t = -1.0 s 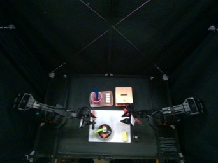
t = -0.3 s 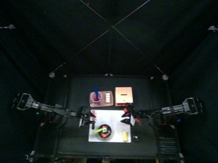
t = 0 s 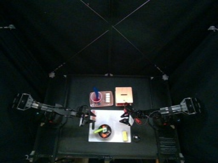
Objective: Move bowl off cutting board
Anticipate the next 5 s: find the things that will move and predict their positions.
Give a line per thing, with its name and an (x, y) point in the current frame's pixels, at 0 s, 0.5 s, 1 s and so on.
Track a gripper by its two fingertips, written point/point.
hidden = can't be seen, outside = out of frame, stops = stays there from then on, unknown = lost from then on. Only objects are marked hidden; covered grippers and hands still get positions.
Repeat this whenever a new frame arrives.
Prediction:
black bowl with toy food and green utensil: (105, 131) (105, 131) (105, 131) (105, 133) (106, 135) (108, 135) (117, 127) (129, 118) (136, 114) (137, 112) (138, 111)
left gripper: (96, 116)/(95, 121) (96, 115)/(95, 121) (95, 115)/(94, 120) (94, 115)/(93, 120) (93, 115)/(93, 120) (93, 115)/(92, 120) (93, 114)/(92, 120) (93, 113)/(93, 118) stops
right gripper: (120, 117)/(119, 121) (112, 125)/(114, 125) (107, 130)/(109, 131) (108, 131)/(110, 131) (109, 132)/(111, 132) (111, 132)/(112, 131) (119, 125)/(121, 124) (132, 117)/(134, 116) (139, 113)/(140, 111) (140, 111)/(142, 110) (141, 109)/(142, 109)

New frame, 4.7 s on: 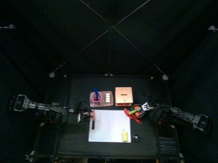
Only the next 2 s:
right gripper: (141, 110)/(142, 109) (141, 108)/(143, 109) (141, 107)/(143, 109) (132, 108)/(133, 112) (125, 109)/(125, 113)

